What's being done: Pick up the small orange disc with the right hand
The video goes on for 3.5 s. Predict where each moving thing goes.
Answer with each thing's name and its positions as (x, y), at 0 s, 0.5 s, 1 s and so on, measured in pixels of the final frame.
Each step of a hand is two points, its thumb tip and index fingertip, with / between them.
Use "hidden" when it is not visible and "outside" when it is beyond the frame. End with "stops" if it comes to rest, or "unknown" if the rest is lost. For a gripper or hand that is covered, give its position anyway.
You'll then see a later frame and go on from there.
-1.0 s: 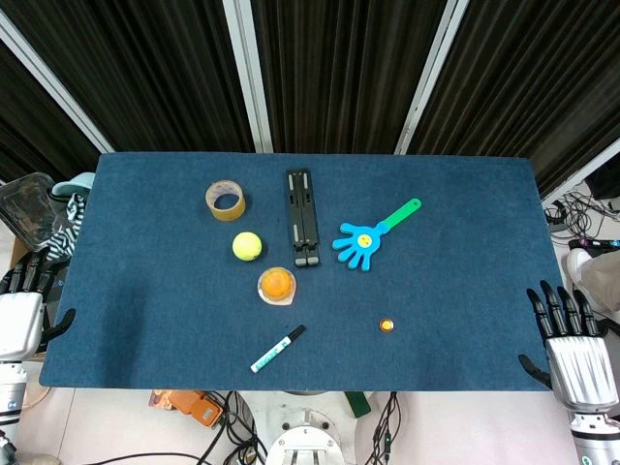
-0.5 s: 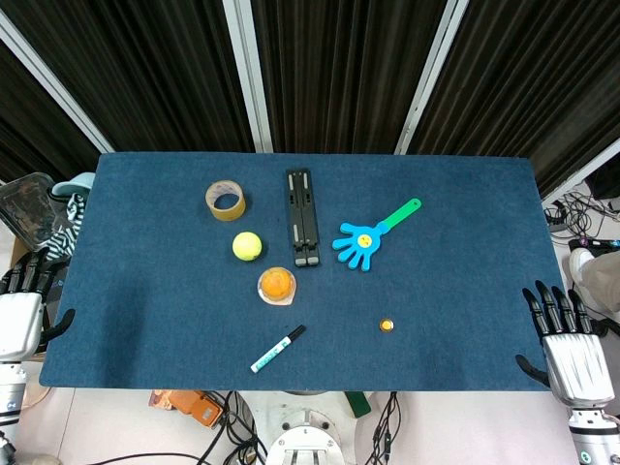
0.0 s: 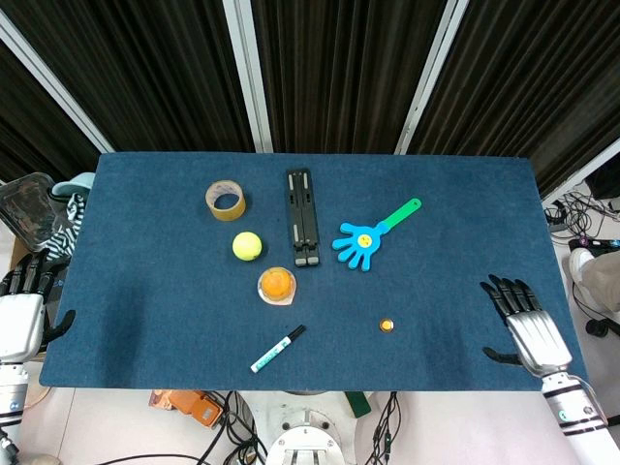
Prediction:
small orange disc: (387, 325) (387, 325) (387, 325) (387, 325) (387, 325) (383, 315) (359, 273) (342, 235)
right robot hand: (484, 350)/(481, 283) (420, 333)/(406, 292) (401, 338)/(389, 305) (390, 335)/(383, 311) (386, 331)/(382, 318) (383, 323)/(379, 308) (359, 282)/(356, 266) (341, 245)/(337, 228)

